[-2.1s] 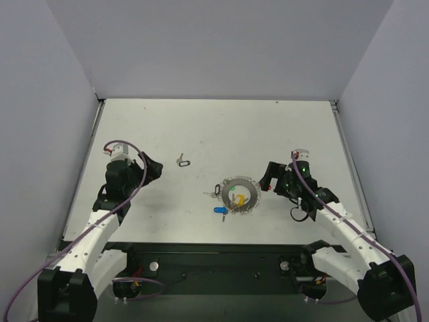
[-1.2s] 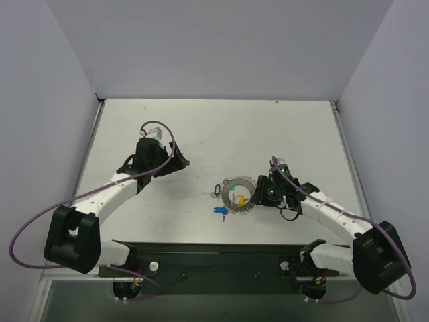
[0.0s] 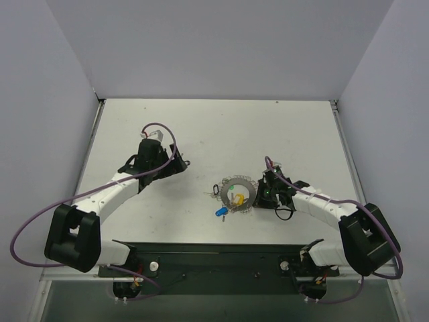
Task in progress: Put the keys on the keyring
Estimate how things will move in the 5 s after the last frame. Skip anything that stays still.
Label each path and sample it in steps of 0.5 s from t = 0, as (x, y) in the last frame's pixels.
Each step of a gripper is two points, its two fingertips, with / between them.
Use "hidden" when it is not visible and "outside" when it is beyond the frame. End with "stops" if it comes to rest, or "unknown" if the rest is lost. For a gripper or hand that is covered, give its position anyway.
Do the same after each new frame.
metal keyring disc with tagged keys: (237, 195) (238, 191) (235, 193) (232, 196) (229, 198) (226, 199) (230, 200) (234, 200) (231, 206) (217, 223) (213, 229)
robot's left gripper: (167, 172)/(185, 166) (169, 168)/(187, 166) (190, 163)/(203, 170) (213, 163)/(219, 177) (228, 166)/(229, 180) (237, 173)/(237, 182) (239, 177)/(240, 181) (241, 180)/(241, 180) (241, 186)/(241, 186) (235, 184)/(235, 184) (232, 177)/(232, 177)
robot's right gripper: (254, 205)/(256, 206) (254, 196)/(256, 196) (248, 196)/(250, 195) (243, 187)/(244, 186) (239, 188)/(240, 186) (239, 186)/(239, 184) (240, 185)/(241, 183) (242, 183)/(242, 181) (247, 184)/(255, 168) (244, 191)/(246, 178) (239, 190)/(244, 178)

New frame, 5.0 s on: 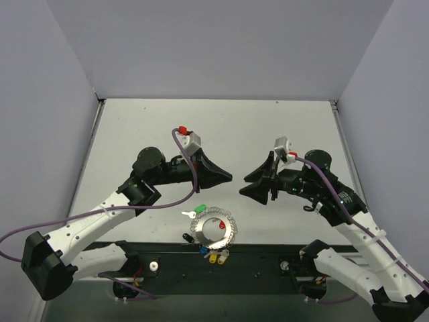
metal keyring disc with tagged keys: (213, 229) (213, 229) (213, 229) (213, 229) (213, 229) (213, 229) (213, 230) (212, 231) (211, 227) (213, 212) (216, 212)
robot's left gripper: (232, 177)/(232, 177) (204, 180)/(211, 183) (202, 190)/(210, 192) (201, 189)/(209, 191) (199, 189)/(207, 191) (199, 189)/(207, 191) (198, 189)/(206, 191) (198, 189)/(206, 191) (198, 188)/(206, 191) (196, 186)/(204, 189) (204, 184)/(208, 192)
robot's right gripper: (239, 190)/(244, 178) (233, 199)/(243, 194) (223, 208)/(230, 205) (222, 211)/(228, 208) (222, 213)/(226, 211) (225, 217)/(228, 215) (226, 216)/(229, 215) (223, 216)/(226, 215) (223, 216)/(224, 215) (221, 200)/(222, 199) (221, 199)/(222, 197)

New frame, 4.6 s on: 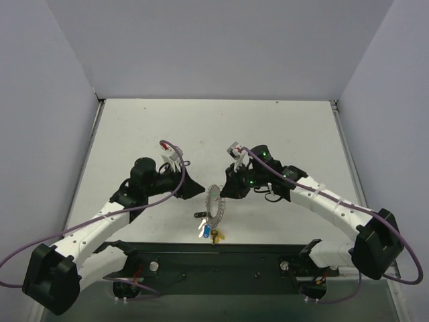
robot's left gripper: (197, 185)/(204, 188) (209, 189)/(213, 198) (214, 189)/(216, 199) (214, 185)/(215, 194) (218, 188)/(219, 197) (220, 191)/(220, 197) (221, 192)/(221, 192) (218, 194)/(218, 194) (214, 194)/(214, 194) (214, 191)/(214, 191) (215, 190)/(215, 190)
robot's right gripper: (221, 195)/(222, 193) (221, 200)/(222, 198) (221, 196)/(221, 194) (220, 196)/(221, 194) (220, 196)/(220, 194) (219, 194)/(220, 192) (220, 195)/(221, 189) (233, 192)/(238, 172) (224, 190)/(227, 177) (221, 194)/(222, 182) (216, 196)/(216, 189)

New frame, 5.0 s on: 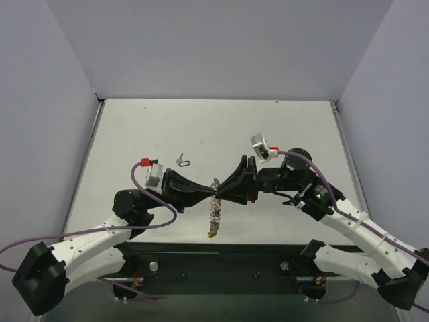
metal keyring disc with tagged keys: (215, 208) (216, 207) (221, 217) (224, 216) (220, 211) (221, 209) (220, 211) (216, 207) (217, 207) (217, 208) (217, 203)
robot's left gripper: (215, 190)/(215, 190) (216, 191)/(216, 191) (211, 179)/(212, 198) (213, 189)/(213, 206) (219, 186)/(219, 200) (220, 185)/(219, 198) (221, 190)/(221, 192) (219, 190)/(219, 190) (214, 191)/(214, 191) (212, 189)/(212, 189) (217, 186)/(217, 186)
robot's right gripper: (216, 196)/(216, 190) (216, 193)/(216, 191) (222, 202)/(222, 199) (222, 204)/(222, 201) (222, 193)/(222, 191) (221, 193)/(221, 191) (221, 194)/(221, 192) (230, 201)/(232, 177) (226, 194)/(227, 180) (223, 194)/(224, 184) (222, 193)/(222, 182)

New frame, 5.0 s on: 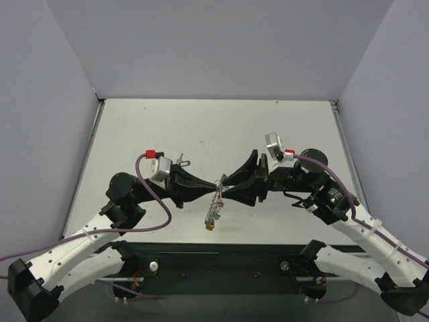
metal keyring disc with tagged keys: (217, 202) (214, 204) (212, 205) (211, 203) (214, 206) (216, 207) (213, 206) (217, 213) (216, 208) (215, 203) (216, 204)
robot's left gripper: (217, 187)/(217, 187) (215, 189)/(215, 189) (211, 188)/(211, 188) (210, 188)/(210, 188) (213, 189)/(213, 189) (213, 188)/(213, 188) (214, 188)/(214, 188) (211, 177)/(212, 195) (214, 180)/(214, 196) (216, 180)/(215, 194) (218, 180)/(218, 191)
robot's right gripper: (222, 193)/(222, 182) (222, 192)/(223, 187) (220, 192)/(220, 185) (218, 193)/(217, 185) (217, 193)/(217, 185) (215, 193)/(215, 187) (214, 191)/(214, 188) (216, 196)/(216, 193) (221, 192)/(222, 189) (222, 188)/(222, 185) (222, 187)/(222, 184)

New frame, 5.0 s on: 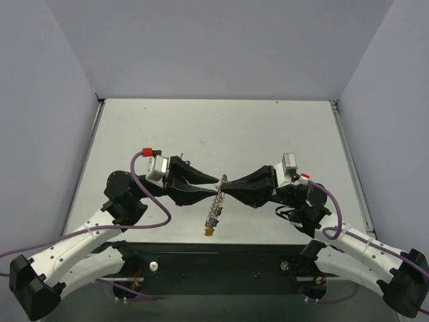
metal keyring disc with tagged keys: (217, 205) (217, 205) (218, 203) (219, 199) (215, 193) (201, 186) (183, 182) (168, 176) (153, 172) (147, 166) (151, 166)
robot's left gripper: (218, 180)/(218, 190) (219, 178)/(219, 188) (221, 179)/(221, 186) (221, 182)/(221, 182) (216, 173)/(216, 173) (198, 168)/(198, 168) (176, 162)/(176, 162) (159, 156)/(159, 156) (141, 154)/(141, 154) (134, 147)/(134, 147) (137, 147)/(137, 147)
robot's right gripper: (222, 187)/(222, 184) (224, 187)/(224, 184) (224, 187)/(224, 184) (227, 189)/(227, 175) (236, 194)/(243, 163) (224, 185)/(237, 161) (222, 177)/(239, 162) (212, 163)/(232, 156) (195, 163)/(212, 159) (173, 164)/(188, 159) (171, 164)/(185, 159)

